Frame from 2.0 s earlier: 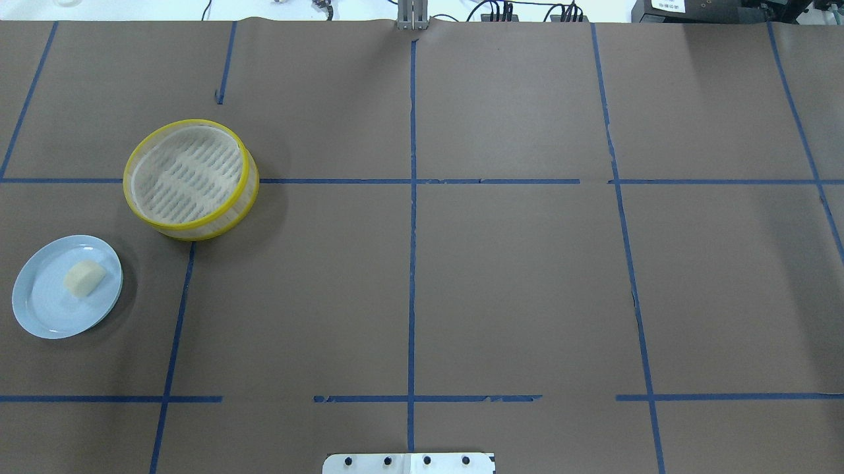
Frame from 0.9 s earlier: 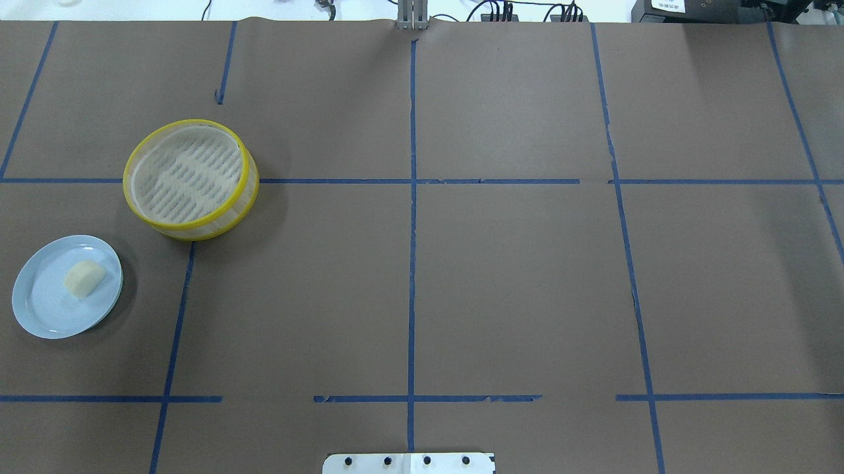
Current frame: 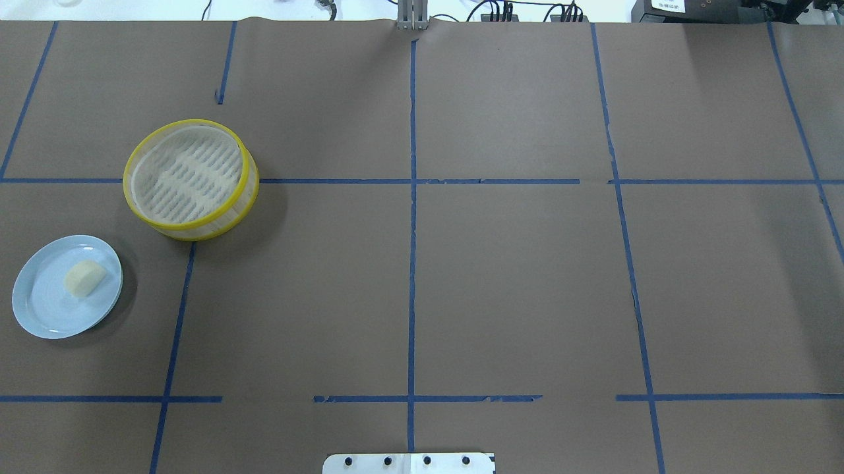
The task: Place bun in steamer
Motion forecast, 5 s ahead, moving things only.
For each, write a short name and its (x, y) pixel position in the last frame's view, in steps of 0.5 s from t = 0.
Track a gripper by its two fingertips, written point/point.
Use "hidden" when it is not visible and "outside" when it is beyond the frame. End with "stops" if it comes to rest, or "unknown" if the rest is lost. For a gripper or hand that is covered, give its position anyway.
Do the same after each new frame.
white bun: (83, 278) (83, 278) (83, 278) (83, 278) (83, 278) (83, 278) (83, 278) (84, 278) (81, 278) (72, 278) (54, 260)
robot's left gripper: outside outside/(15, 227) (11, 246)/(65, 248) (42, 265)/(93, 268) (48, 268)/(98, 271) (52, 270)/(100, 274) (57, 272)/(104, 277) (66, 275)/(102, 278) (79, 277)/(90, 278) (75, 277)/(87, 278) (50, 262)/(63, 263)

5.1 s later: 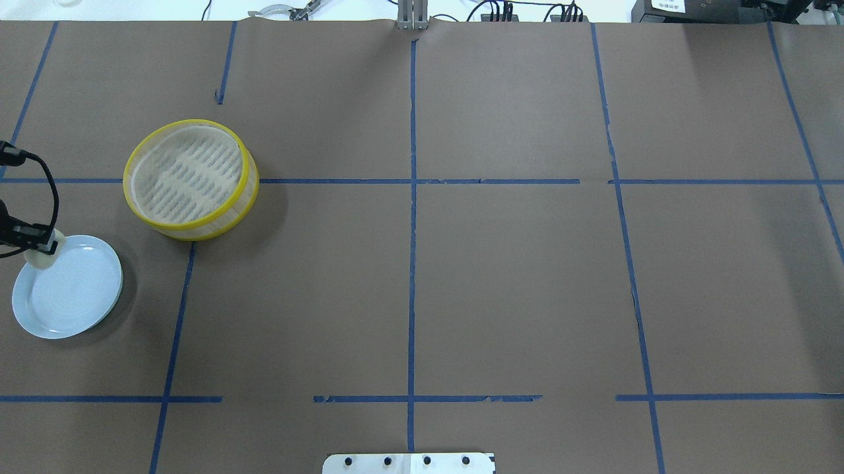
white bun: (45, 249) (79, 174) (158, 158) (188, 172) (191, 176) (194, 179) stops
robot's left gripper: (42, 246)/(55, 248) (77, 162)/(91, 164) (155, 151)/(167, 153) (184, 168)/(194, 170) (187, 178)/(198, 180) (178, 176)/(207, 183) (159, 156)/(205, 166) (76, 100)/(131, 109) outside outside outside

